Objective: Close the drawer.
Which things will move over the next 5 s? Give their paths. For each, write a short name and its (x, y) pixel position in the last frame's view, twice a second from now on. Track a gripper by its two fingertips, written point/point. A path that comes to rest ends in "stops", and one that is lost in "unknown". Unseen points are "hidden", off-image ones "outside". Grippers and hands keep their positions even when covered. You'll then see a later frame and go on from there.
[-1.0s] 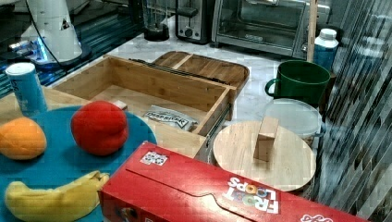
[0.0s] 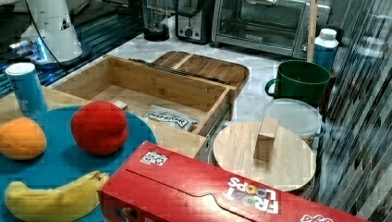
wooden drawer with black handle: (147, 104) (147, 104) (147, 104) (147, 104) (145, 105) (141, 109) (129, 121) (118, 130) (109, 139) (99, 148) (97, 150)
black robot gripper: outside outside (191, 26)/(193, 24) (193, 47)/(195, 45) (183, 63)/(184, 61) (170, 77)/(172, 75) (165, 86)/(166, 84) (157, 96)/(159, 94) (148, 105)/(150, 103) (138, 115)/(141, 112) (137, 117)/(139, 114)

